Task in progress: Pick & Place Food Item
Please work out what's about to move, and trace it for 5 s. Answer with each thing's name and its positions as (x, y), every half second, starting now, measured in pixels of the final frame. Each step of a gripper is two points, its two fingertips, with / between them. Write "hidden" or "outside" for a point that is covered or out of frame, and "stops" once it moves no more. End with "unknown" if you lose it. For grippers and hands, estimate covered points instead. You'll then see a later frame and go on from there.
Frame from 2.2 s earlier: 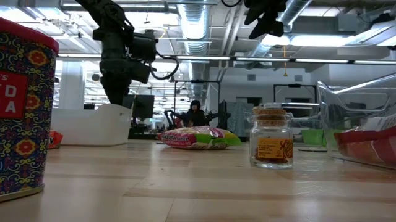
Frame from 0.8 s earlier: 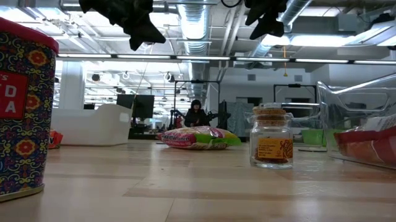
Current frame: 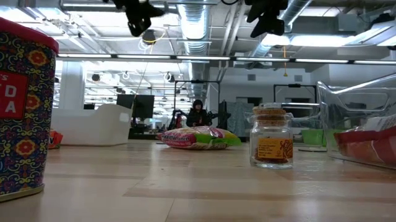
robot's left gripper: (163, 14)/outside outside outside outside outside outside outside outside outside outside outside
robot's right gripper: (249, 23)/(252, 37) (249, 21)/(252, 35) (246, 20)/(249, 34) (246, 20)/(249, 34) (246, 20)/(249, 34) (247, 21)/(250, 35) (245, 20)/(248, 34) (240, 15)/(243, 30) (233, 8)/(235, 23) outside outside

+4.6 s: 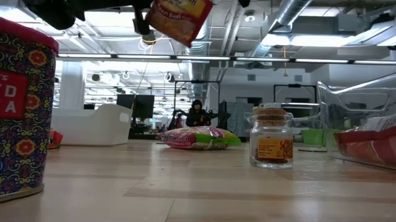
dark red roast beef ramen packet: (180, 12) (178, 5) (178, 4) (178, 3) (177, 3) (176, 4) (178, 6) (193, 19) (204, 33) (253, 35) (293, 28)
robot's right gripper: outside outside outside outside/(198, 2) outside/(198, 2) (199, 1)/(199, 1) (199, 1)/(199, 1) (201, 4)/(201, 4) (220, 15)/(220, 15) (269, 13)/(269, 13) (308, 3)/(308, 3)

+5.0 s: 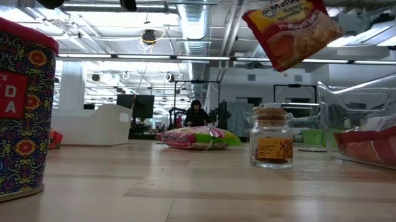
dark red roast beef ramen packet: (293, 28) (330, 24) (363, 21) (379, 29) (382, 53) (384, 81) (381, 101) (379, 105) (379, 106) (379, 106) (375, 109)
robot's right gripper: (308, 3)/(308, 3) outside outside outside outside outside outside outside outside outside outside

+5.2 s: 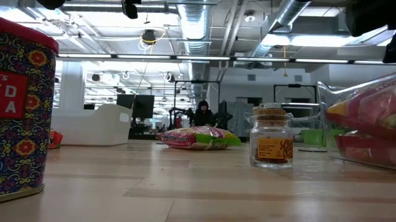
robot's left gripper: outside outside outside outside outside outside outside outside outside (169, 23)/(173, 0) (118, 14)/outside
robot's right gripper: outside outside outside outside outside outside outside outside outside outside outside/(319, 4)

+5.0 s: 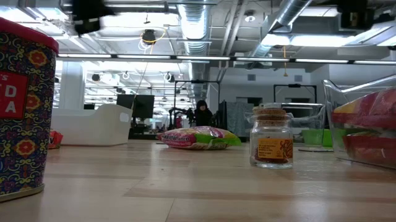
orange and yellow ramen packet: (36, 138) (36, 138) (36, 138) (36, 138) (36, 138) (75, 103) (124, 60) (173, 16) (191, 1) (187, 2) (192, 1)
robot's left gripper: (118, 14)/outside outside outside outside outside (10, 95)/(10, 95) outside outside outside outside outside
robot's right gripper: outside/(319, 4) outside/(312, 1) outside/(312, 1) outside/(315, 8) outside/(316, 10) outside/(313, 1) outside outside outside outside outside

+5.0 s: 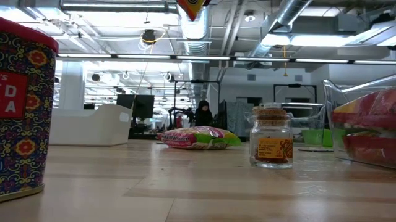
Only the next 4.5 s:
orange and yellow ramen packet: (192, 1) (217, 8) (242, 16) (275, 22) (340, 19) (393, 18) (394, 25) (390, 41) (380, 44) (384, 55)
robot's right gripper: outside outside outside outside outside outside outside outside (379, 22)/(379, 22) (389, 28)/(389, 29)

